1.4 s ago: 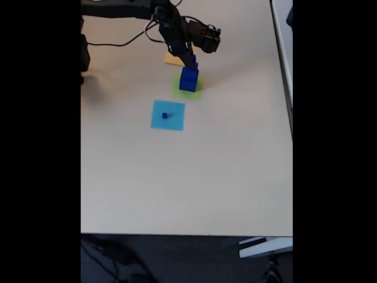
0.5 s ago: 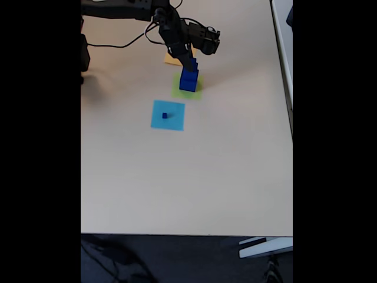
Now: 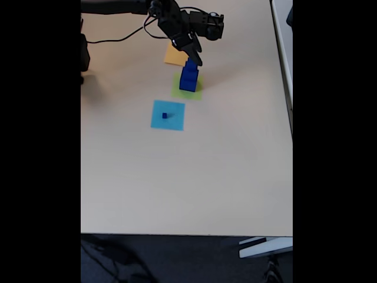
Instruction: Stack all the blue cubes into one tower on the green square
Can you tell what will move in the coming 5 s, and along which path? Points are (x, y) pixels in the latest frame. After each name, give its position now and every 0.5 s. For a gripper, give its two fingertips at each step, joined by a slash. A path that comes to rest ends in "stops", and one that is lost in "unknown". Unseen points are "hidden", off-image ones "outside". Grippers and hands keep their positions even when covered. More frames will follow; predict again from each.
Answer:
gripper: (203, 53)/(203, 63) (210, 54)/(211, 66) (190, 80)/(189, 92) (181, 94)/(180, 105) (177, 99)/(176, 110) (173, 100)/(172, 110) (168, 105)/(166, 115) (168, 111)/(166, 120) stops

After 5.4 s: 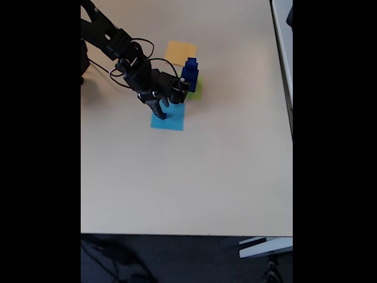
tiny blue cube: (165, 116) (165, 116) (165, 116) (165, 115) (166, 113) (167, 111) (165, 111) (167, 108) (173, 92) (183, 67) (190, 57)
gripper: (169, 108)/(166, 118) (169, 108)/(165, 118) (170, 109)/(167, 118) (169, 110)/(166, 117) (169, 110)/(167, 113) (168, 110)/(167, 112) (165, 110)/(165, 112) (167, 108)/(167, 110) (172, 96)/(171, 98) (185, 64)/(184, 65) (192, 54)/(192, 56)

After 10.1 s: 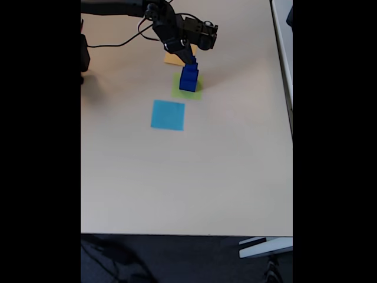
gripper: (193, 58)/(193, 62) (194, 57)/(194, 63) (207, 37)/(207, 38) (183, 19)/(183, 19) (179, 38)/(179, 38) (178, 38)/(178, 38) (179, 32)/(179, 32) (178, 31)/(178, 31) (178, 34)/(178, 34) (184, 37)/(184, 37) (182, 46)/(182, 46)

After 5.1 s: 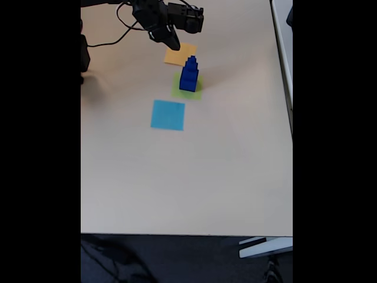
gripper: (181, 49)/(181, 49) (170, 53)/(170, 53) (160, 58)/(160, 58) (154, 63)/(154, 63) (151, 66)/(151, 66) (152, 62)/(152, 62) (153, 58)/(153, 58) (151, 60)/(151, 60) (147, 63)/(147, 63) (140, 65)/(140, 65) (136, 66)/(136, 66)

